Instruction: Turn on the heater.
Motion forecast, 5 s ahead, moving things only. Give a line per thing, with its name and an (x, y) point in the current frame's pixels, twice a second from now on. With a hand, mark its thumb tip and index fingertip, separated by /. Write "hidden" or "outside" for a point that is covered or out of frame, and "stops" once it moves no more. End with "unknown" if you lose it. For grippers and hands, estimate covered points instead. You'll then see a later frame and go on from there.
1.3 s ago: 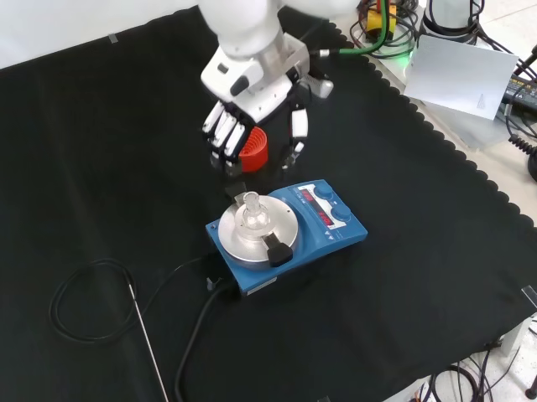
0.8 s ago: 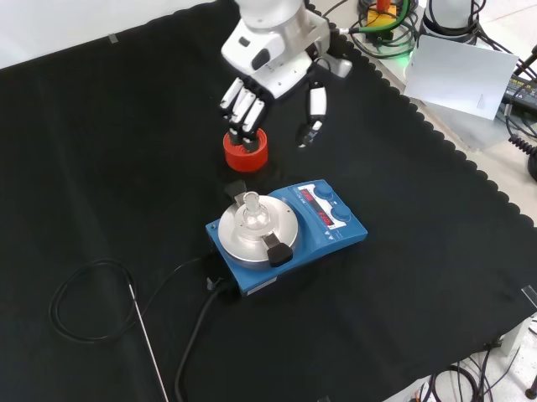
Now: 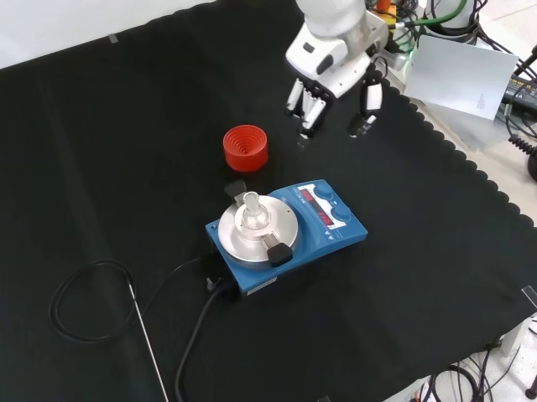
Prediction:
white five-fingered robot hand: (352, 135)/(302, 143) (362, 144)/(320, 163) (366, 152)/(327, 178) (371, 158)/(335, 187) (375, 164)/(340, 196) (373, 167)/(339, 201) (373, 169)/(339, 204) (372, 170)/(338, 205) stops

